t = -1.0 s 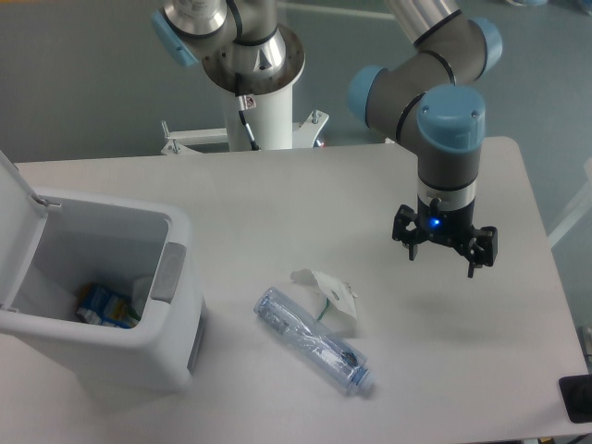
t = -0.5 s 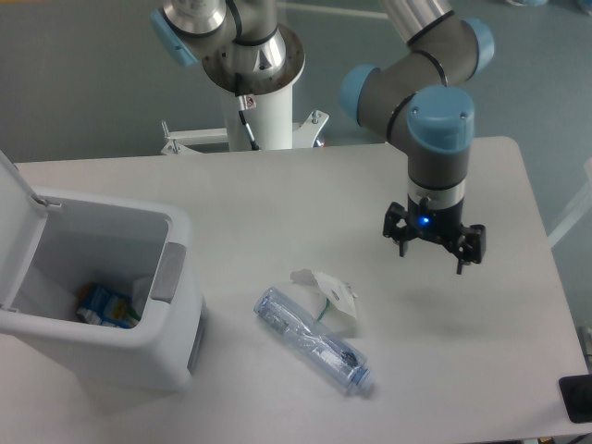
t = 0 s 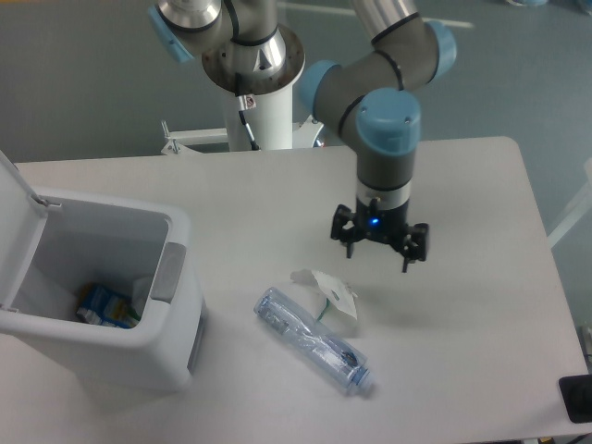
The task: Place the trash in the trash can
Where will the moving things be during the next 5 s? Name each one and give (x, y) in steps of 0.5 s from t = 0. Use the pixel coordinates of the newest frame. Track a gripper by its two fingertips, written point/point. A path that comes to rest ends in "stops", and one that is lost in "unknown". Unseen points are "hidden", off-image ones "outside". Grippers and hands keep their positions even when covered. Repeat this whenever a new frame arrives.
white plastic wrapper with green stripe: (328, 298) (328, 298) (329, 299) (332, 301) (339, 302) (311, 306) (199, 280) (108, 276) (121, 297) (124, 302) (124, 302)
gripper: (404, 266)/(353, 254) (358, 283)/(310, 271) (346, 299)/(310, 289) (332, 299)/(332, 299) (365, 293)/(365, 293) (345, 309)/(345, 309) (212, 265)/(212, 265) (156, 257)/(83, 230) (322, 307)/(256, 299) (405, 339)/(352, 350) (395, 349)/(348, 370)

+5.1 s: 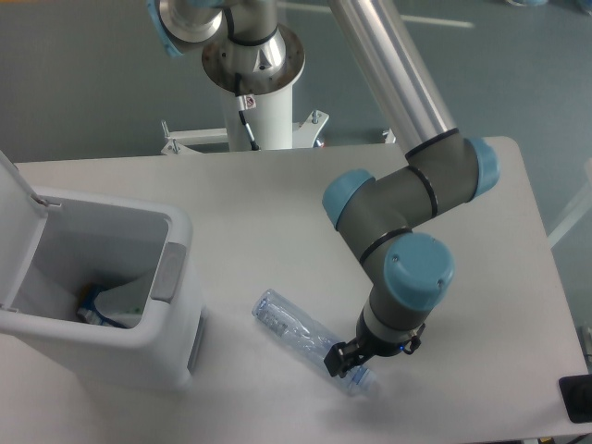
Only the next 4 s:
clear plastic bottle: (312, 342) (312, 342) (322, 344) (335, 345) (336, 347) (279, 335) (176, 293) (142, 297) (115, 300)
gripper: (393, 349)/(347, 370) (369, 349)/(324, 371) (356, 353)/(331, 367) (361, 358)/(339, 371) (387, 370)/(361, 383) (329, 359)/(291, 363) (194, 301)/(145, 291) (158, 314)/(69, 294) (259, 333)/(181, 323)

